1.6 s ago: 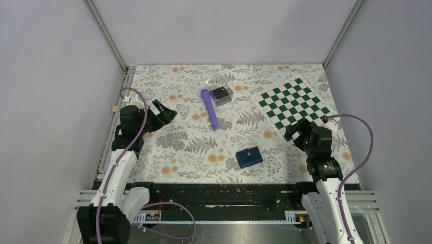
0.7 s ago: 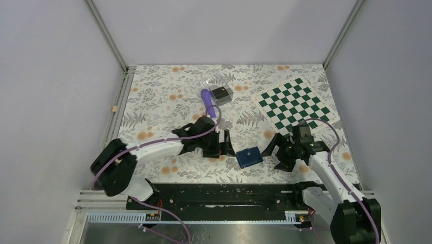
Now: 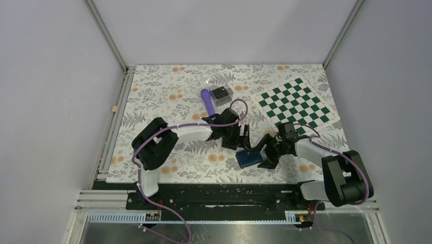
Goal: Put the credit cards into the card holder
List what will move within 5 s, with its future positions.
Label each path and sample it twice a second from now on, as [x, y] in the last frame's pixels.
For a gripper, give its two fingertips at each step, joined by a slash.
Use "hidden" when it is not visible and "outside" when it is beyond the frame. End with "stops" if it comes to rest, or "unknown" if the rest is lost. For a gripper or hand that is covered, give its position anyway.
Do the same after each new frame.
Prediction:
blue card holder wallet: [249, 157] [248, 155] [247, 152] [245, 151] [245, 147] [247, 144] [245, 142] [246, 142] [251, 148] [255, 152] [254, 153]
robot's left gripper: [237, 149]/[251, 150] [236, 160]/[245, 159] [231, 156]/[243, 155] [239, 155]/[244, 154] [237, 151]/[246, 150] [240, 152]/[246, 151] [240, 148]/[240, 148] [233, 149]/[242, 149] [234, 140]/[251, 143] [236, 148]/[253, 153] [244, 150]/[249, 151]
robot's right gripper: [249, 154]/[258, 165] [252, 150]/[257, 155] [253, 153]/[260, 159] [250, 155]/[253, 158] [251, 147]/[251, 147] [252, 146]/[252, 146] [248, 142]/[253, 146] [247, 145]/[247, 145] [255, 151]/[255, 151] [258, 152]/[258, 152] [258, 153]/[258, 153]

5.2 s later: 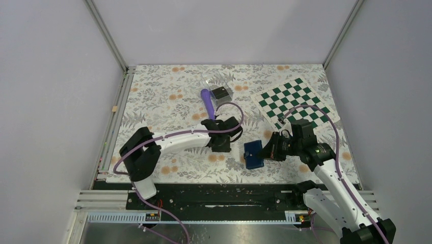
blue card holder wallet: [254, 154] [254, 155] [254, 158] [254, 158] [254, 158] [254, 158] [239, 149] [228, 149] [224, 166] [227, 166] [232, 163]
robot's left gripper: [221, 150]/[225, 150] [226, 147]/[240, 146] [241, 154]/[252, 155] [237, 157]/[240, 157] [233, 160]/[241, 160] [239, 159]/[240, 159] [230, 146]/[231, 146] [211, 137]/[211, 138] [220, 150]/[220, 150] [225, 154]/[225, 154] [225, 152]/[227, 156]
robot's right gripper: [257, 156]/[257, 156] [257, 156]/[257, 156] [258, 159]/[258, 159] [258, 159]/[258, 159] [257, 159]/[257, 159] [257, 159]/[257, 159] [251, 151]/[263, 153] [250, 141]/[259, 132] [244, 149]/[245, 131] [235, 172]/[232, 153] [223, 159]/[223, 159]

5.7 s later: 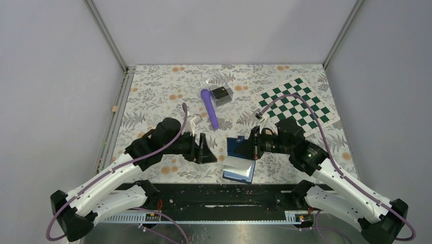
robot's left gripper: [207, 155]/[217, 159] [217, 157]/[225, 160] [214, 158]/[222, 160] [218, 162]/[225, 165] [220, 160]/[227, 163] [213, 155]/[221, 160] [212, 159]/[219, 164] [214, 163]/[222, 167] [218, 160]/[225, 164] [224, 159]/[229, 162] [230, 159]/[230, 160]
robot's right gripper: [235, 151]/[235, 151] [232, 153]/[232, 153] [232, 152]/[232, 152] [231, 153]/[231, 153] [230, 154]/[230, 154] [230, 155]/[230, 155] [229, 154]/[229, 154] [229, 154]/[229, 154] [229, 154]/[229, 154] [227, 153]/[227, 153] [226, 150]/[228, 148]

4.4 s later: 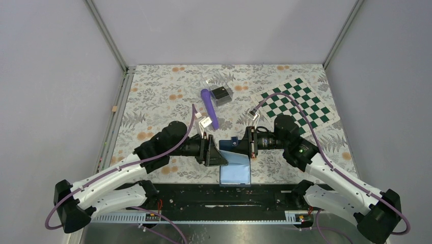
blue card holder wallet: [235, 162] [234, 160] [229, 160] [232, 163] [232, 164] [231, 157] [229, 158] [230, 162] [229, 163] [227, 163] [228, 152]
robot's left gripper: [223, 159]/[228, 162] [229, 159]/[230, 159] [224, 159]/[224, 159] [228, 163]/[228, 163] [225, 166]/[231, 168] [225, 172]/[226, 173] [224, 172]/[224, 172] [226, 176]/[226, 176] [223, 181]/[223, 181] [219, 175]/[219, 175] [207, 155]/[218, 160]
robot's right gripper: [228, 154]/[228, 154] [226, 151]/[227, 150] [241, 148]/[251, 138] [237, 157]/[247, 146] [233, 160]/[233, 160] [232, 150]/[232, 150] [235, 154]/[242, 147] [234, 161]/[241, 151] [231, 160]/[232, 160] [230, 161]/[230, 161] [229, 151]/[229, 151]

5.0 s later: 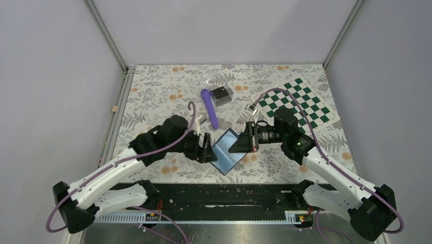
blue card holder wallet: [228, 151] [235, 155] [240, 160] stops
robot's left gripper: [206, 154]/[217, 159] [197, 146]/[213, 149] [199, 145]/[216, 148] [199, 142]/[216, 144] [197, 136]/[214, 134] [195, 136]/[211, 134] [195, 138]/[211, 137] [195, 137]/[210, 136] [207, 111]/[222, 112] [218, 95]/[232, 98] [218, 100]/[229, 102]
robot's right gripper: [229, 150]/[229, 150] [237, 152]/[237, 152] [241, 153]/[248, 159] [251, 150]/[264, 157] [232, 110]/[249, 116] [222, 85]/[234, 95] [225, 93]/[232, 100] [229, 100]/[233, 103] [236, 101]/[242, 104] [249, 122]/[257, 125] [248, 123]/[256, 126]

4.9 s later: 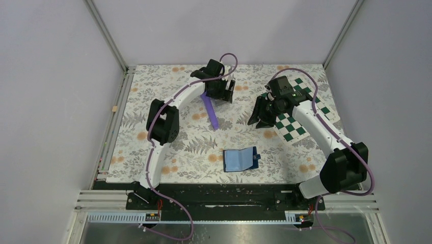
clear box with dark cards: [221, 95] [221, 100] [217, 111] [215, 122] [215, 125] [215, 125] [215, 126] [218, 132] stops
purple toy microphone: [209, 109] [207, 110] [196, 120] [184, 149] [182, 173] [184, 181] stops
robot's left gripper: [218, 98]/[231, 101] [220, 103]/[228, 106] [224, 115]/[225, 115] [226, 124]/[227, 124] [221, 121]/[235, 119] [207, 125]/[220, 122] [204, 126]/[217, 124] [205, 130]/[216, 128] [215, 131]/[219, 130] [219, 132]/[220, 132] [221, 132]/[221, 132]
robot's right gripper: [249, 124]/[256, 127] [249, 122]/[257, 126] [252, 122]/[260, 125] [252, 129]/[260, 132] [246, 132]/[254, 135] [228, 116]/[236, 118] [226, 124]/[228, 124] [229, 132]/[231, 132] [230, 136]/[231, 136] stops

